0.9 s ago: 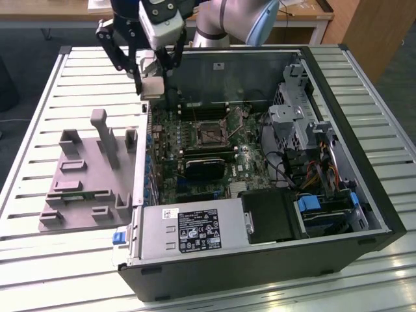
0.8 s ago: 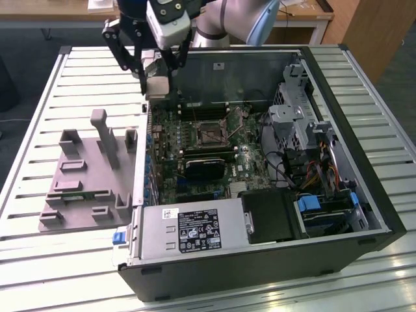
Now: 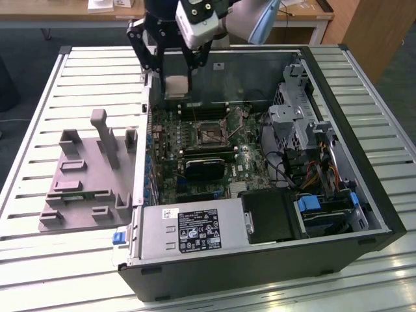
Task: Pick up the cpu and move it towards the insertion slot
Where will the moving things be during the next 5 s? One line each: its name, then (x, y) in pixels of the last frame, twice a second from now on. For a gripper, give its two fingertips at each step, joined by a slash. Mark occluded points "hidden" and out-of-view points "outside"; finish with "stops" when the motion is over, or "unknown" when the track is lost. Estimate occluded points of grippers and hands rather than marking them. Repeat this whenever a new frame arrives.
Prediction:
cpu with gray grip block: (177, 87) (186, 86) (200, 86) (210, 86) (218, 86) (219, 86) (219, 86) (219, 85) stops
black two-finger gripper: (163, 92)/(190, 90) (173, 92)/(200, 90) (187, 92)/(214, 90) (197, 91)/(223, 89) (205, 91)/(231, 89) (206, 91)/(232, 89) (207, 90)/(232, 89) (207, 90)/(232, 88) (208, 89)/(232, 88) stops

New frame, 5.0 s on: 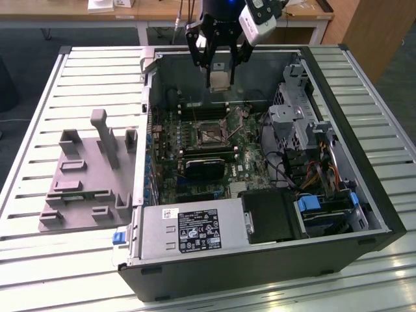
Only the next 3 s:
cpu with gray grip block: (220, 82) (219, 80) (219, 78) (218, 76) (217, 73) (216, 71) (216, 69)
black two-finger gripper: (208, 87)/(232, 84) (208, 85)/(231, 83) (207, 84)/(230, 81) (207, 82)/(229, 79) (206, 79)/(229, 76) (205, 76)/(228, 73) (205, 75)/(228, 72)

